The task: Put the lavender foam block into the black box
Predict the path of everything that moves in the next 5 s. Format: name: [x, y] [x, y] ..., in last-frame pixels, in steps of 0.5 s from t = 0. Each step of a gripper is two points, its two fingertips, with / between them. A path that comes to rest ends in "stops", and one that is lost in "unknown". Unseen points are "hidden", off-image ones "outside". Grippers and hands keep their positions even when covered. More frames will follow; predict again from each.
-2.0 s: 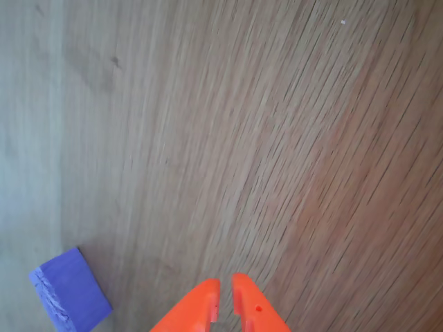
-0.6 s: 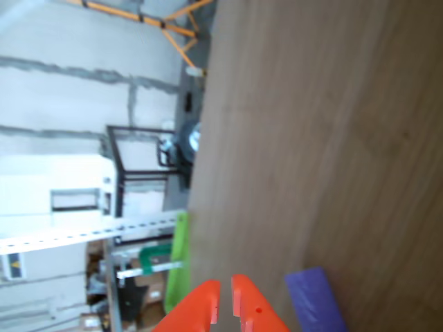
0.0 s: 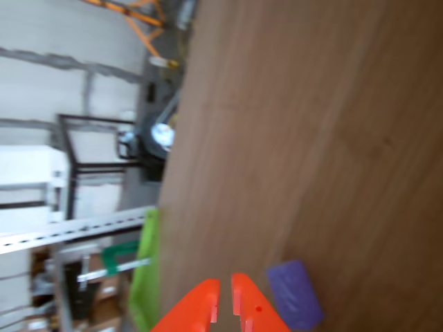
lavender foam block: [294, 295] [250, 297] [223, 255] [225, 147] [215, 105] [198, 102] [177, 114] [178, 124] [194, 131] [197, 141] [193, 156]
orange gripper: [216, 279]/[236, 274] [216, 280]/[235, 274] [215, 281]/[234, 275] [215, 282]/[234, 276] [215, 290]/[234, 284] [215, 289]/[234, 282] [216, 280]/[235, 273] [216, 277]/[234, 271] [215, 278]/[234, 272] [114, 281]/[234, 277] [86, 283]/[234, 278]

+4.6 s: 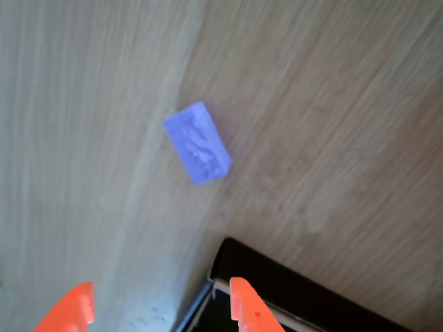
lavender foam block: [197, 142] [192, 159] [178, 164] [152, 151] [130, 147] [130, 178] [130, 208] [139, 232] [162, 248] [177, 278] [184, 287]
orange gripper: [89, 282]/[234, 278] [85, 283]/[234, 278] [81, 284]/[235, 278] [76, 284]/[236, 276] [72, 283]/[237, 275] [76, 282]/[237, 276] [79, 281]/[236, 276] [82, 281]/[235, 276] [83, 280]/[235, 275] [95, 280]/[235, 276] [112, 288]/[236, 282]

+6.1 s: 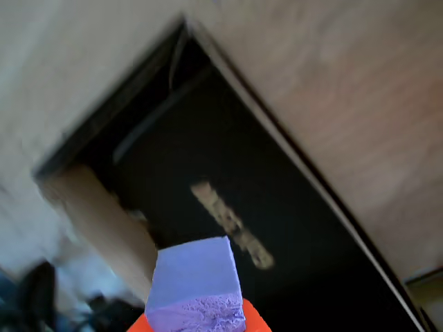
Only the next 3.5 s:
lavender foam block: [195, 297] [221, 248] [247, 199] hidden hidden hidden hidden hidden
orange gripper: [153, 310]/[236, 297] [161, 293]/[235, 285] [170, 276]/[234, 272] [182, 271]/[234, 268] [196, 274]/[235, 270] [210, 277]/[235, 272] [216, 279]/[236, 273] [216, 278]/[236, 273]

